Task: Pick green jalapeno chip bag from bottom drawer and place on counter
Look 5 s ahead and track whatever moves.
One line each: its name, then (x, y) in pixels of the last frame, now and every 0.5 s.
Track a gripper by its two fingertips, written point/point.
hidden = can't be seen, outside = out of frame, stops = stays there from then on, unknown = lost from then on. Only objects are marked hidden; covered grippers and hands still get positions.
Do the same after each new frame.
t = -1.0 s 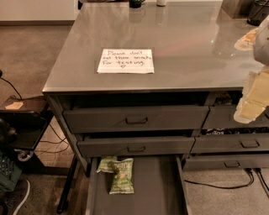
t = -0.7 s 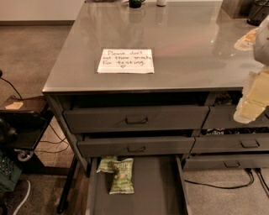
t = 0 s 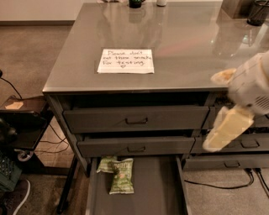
robot gripper: (212, 79)/(208, 148) (181, 110)/(172, 172) (172, 125)/(162, 184) (168, 139)/(160, 196) (158, 163)/(154, 213) (152, 169)/(146, 213) (152, 170)/(146, 213) (144, 167)/(137, 211) (134, 168)/(127, 207) (132, 173)/(123, 211) (133, 175)/(124, 211)

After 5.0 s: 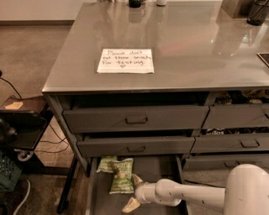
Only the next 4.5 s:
robot gripper: (133, 175)/(124, 211) (134, 173)/(124, 208) (135, 171)/(124, 205) (132, 169)/(122, 200) (129, 165)/(120, 197) (126, 166)/(118, 195) (123, 169)/(117, 193) (124, 173)/(118, 193) (128, 176)/(122, 194) (130, 176)/(124, 195)

